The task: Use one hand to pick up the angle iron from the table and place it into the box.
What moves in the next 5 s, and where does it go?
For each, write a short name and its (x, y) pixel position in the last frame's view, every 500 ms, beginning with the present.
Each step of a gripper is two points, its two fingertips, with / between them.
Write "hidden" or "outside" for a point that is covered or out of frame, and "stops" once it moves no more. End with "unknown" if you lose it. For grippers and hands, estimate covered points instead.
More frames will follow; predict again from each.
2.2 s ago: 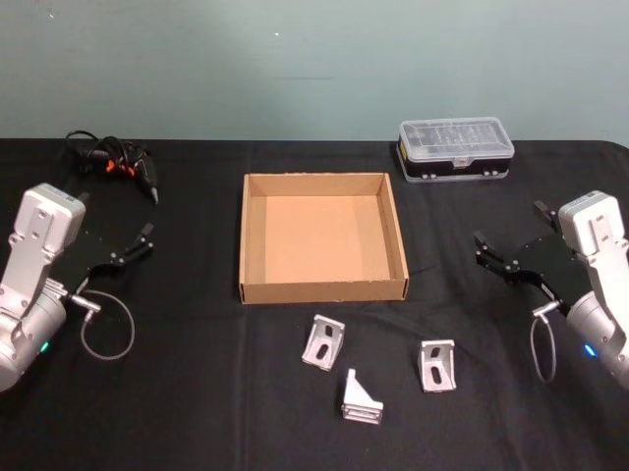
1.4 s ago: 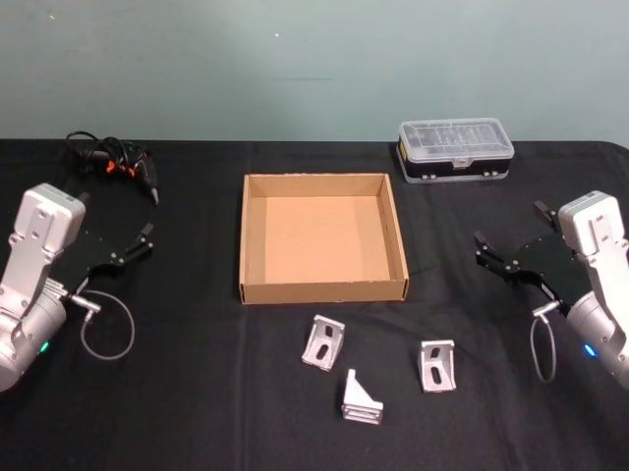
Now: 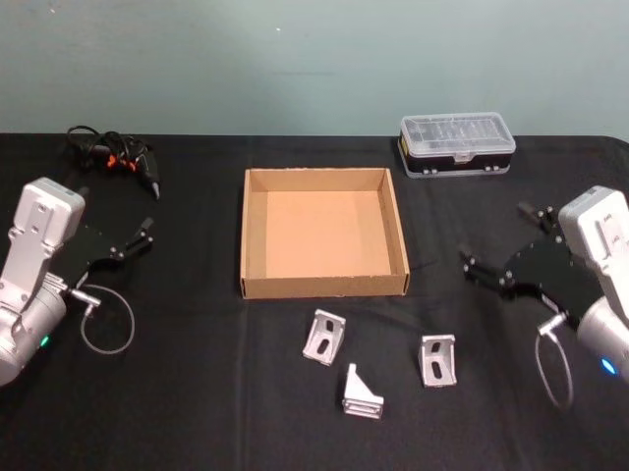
silver angle bracket: (437, 363) (437, 363) (437, 363) (437, 363) (437, 363) (437, 363) (433, 362) (428, 363) (423, 328) (413, 274) (389, 230)
robot's right gripper: (466, 251)/(522, 211) (446, 337)/(501, 297) (419, 353)/(477, 322) (412, 357)/(471, 335) (408, 361)/(468, 341) (412, 359)/(462, 342) (426, 354)/(449, 346) (438, 352)/(442, 350) (438, 341)/(441, 340) (429, 242)/(432, 241) (395, 217)/(398, 216)

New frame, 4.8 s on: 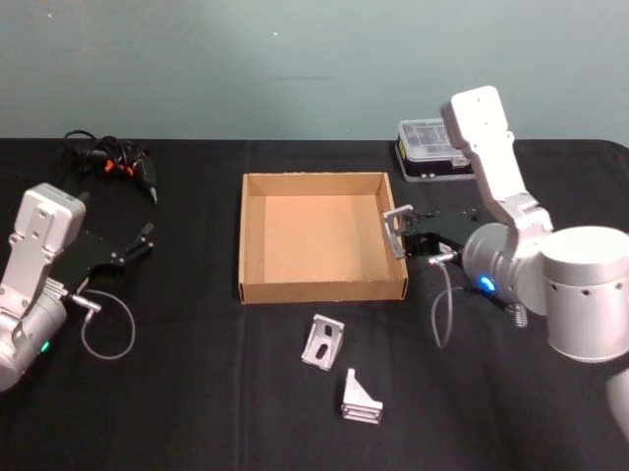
silver angle bracket: (401, 232) (371, 229) (361, 221) (369, 241) stops
robot's right gripper: (411, 216)/(414, 215) (380, 214)/(382, 213) (368, 210)/(371, 209) (361, 213)/(377, 206) (349, 215)/(390, 200) (349, 224)/(403, 200) (379, 334)/(432, 292) (355, 423)/(399, 367) (335, 423)/(378, 369) (333, 425)/(376, 374) (333, 425)/(375, 375)

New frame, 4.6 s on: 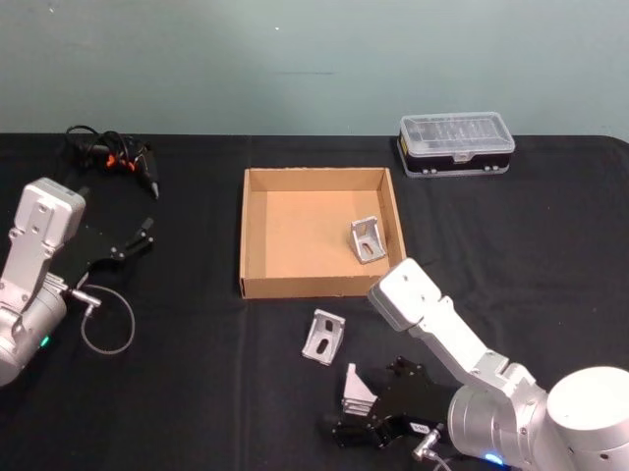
silver angle bracket: (361, 397) (360, 397) (359, 396) (353, 354) (345, 302) (337, 257) (324, 243) (312, 229) (301, 239) stops
robot's right gripper: (333, 425)/(376, 374) (334, 423)/(374, 376) (344, 411)/(364, 387) (348, 407)/(362, 391) (349, 355)/(364, 340) (322, 248)/(337, 237) (303, 228)/(318, 220) (300, 234)/(314, 226) (290, 239)/(323, 220) (284, 243)/(330, 217) (289, 253)/(335, 222)

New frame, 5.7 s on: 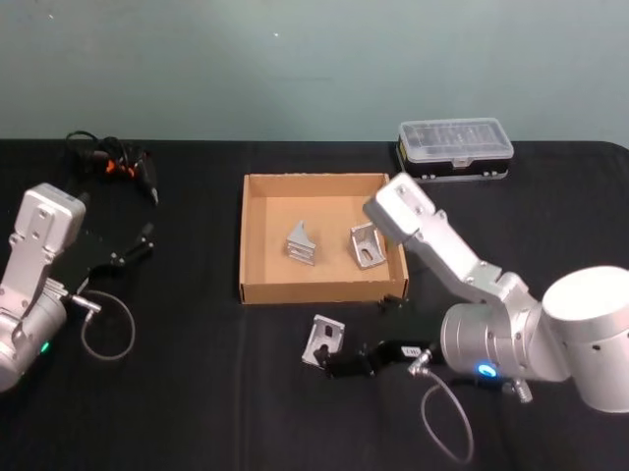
silver angle bracket: (323, 339) (323, 339) (323, 337) (323, 337) (320, 341) (318, 325) (323, 272) (328, 220) (328, 205) (324, 209) (321, 212)
robot's right gripper: (322, 353)/(364, 307) (316, 359)/(356, 314) (303, 357)/(342, 314) (307, 351)/(338, 317) (318, 341)/(330, 327) (323, 336)/(328, 331) (328, 270)/(333, 265) (339, 207)/(344, 204) (336, 200)/(341, 197) (330, 202)/(335, 199) (327, 207)/(332, 204)

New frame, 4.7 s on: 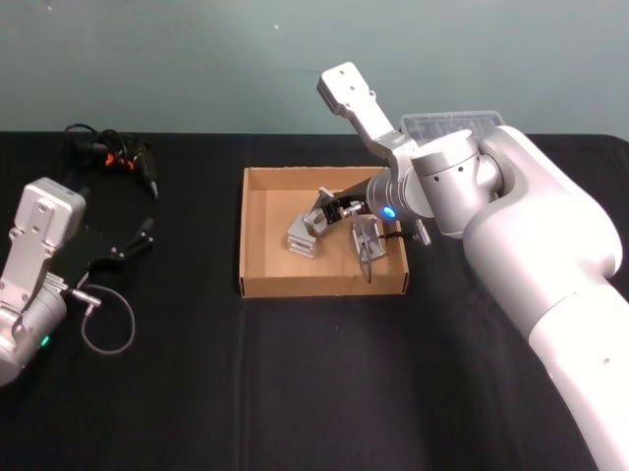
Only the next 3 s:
robot's right gripper: (327, 206)/(332, 203) (327, 207)/(332, 204) (317, 213)/(340, 199) (306, 211)/(349, 186) (324, 210)/(374, 184) (356, 258)/(410, 228) (365, 266)/(419, 236)

